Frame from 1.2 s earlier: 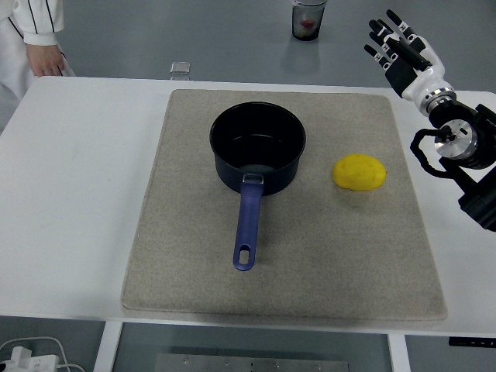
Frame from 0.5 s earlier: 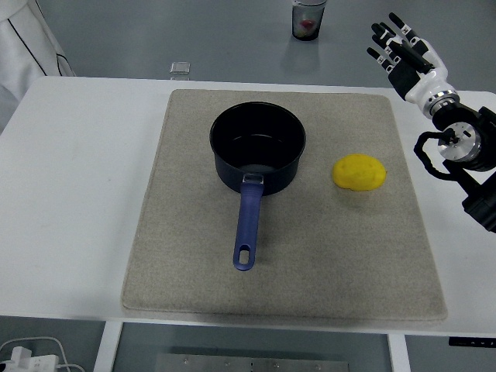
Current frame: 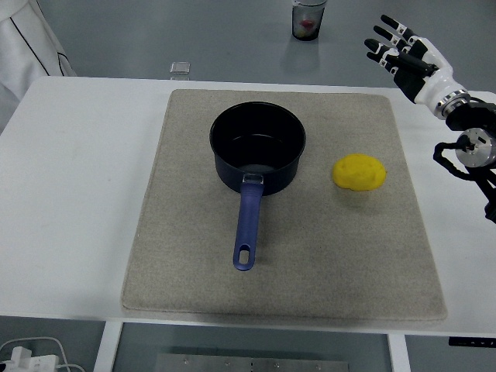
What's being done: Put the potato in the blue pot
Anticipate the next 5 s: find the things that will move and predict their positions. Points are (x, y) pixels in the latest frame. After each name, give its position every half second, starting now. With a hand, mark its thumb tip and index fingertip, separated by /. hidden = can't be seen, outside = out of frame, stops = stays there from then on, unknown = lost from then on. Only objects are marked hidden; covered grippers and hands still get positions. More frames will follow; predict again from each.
yellow potato: (359, 172) (359, 172) (359, 172) (359, 172) (359, 172) (359, 172) (359, 172) (359, 172) (359, 172) (358, 170) (359, 155)
black and white robot hand: (387, 58)/(382, 17) (389, 84)/(380, 43) (387, 94)/(387, 57) (384, 125)/(376, 80) (395, 148)/(378, 98) (391, 170)/(369, 120) (372, 187)/(351, 138) (366, 194)/(344, 146) (360, 195)/(338, 150) (357, 190)/(337, 152) (359, 174)/(341, 138)

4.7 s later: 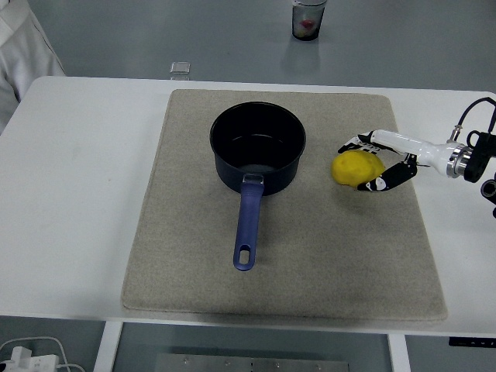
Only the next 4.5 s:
yellow potato: (357, 168) (360, 146) (326, 117) (275, 112) (247, 124) (235, 143) (263, 149) (270, 150) stops
black and white robot hand: (357, 187)/(338, 152) (360, 166)/(342, 128) (325, 139)/(307, 99) (277, 133)/(254, 94) (250, 144)/(226, 107) (254, 148)/(228, 100) (267, 120)/(248, 64) (299, 82)/(302, 37) (367, 71)/(353, 37) (377, 71)/(361, 47)

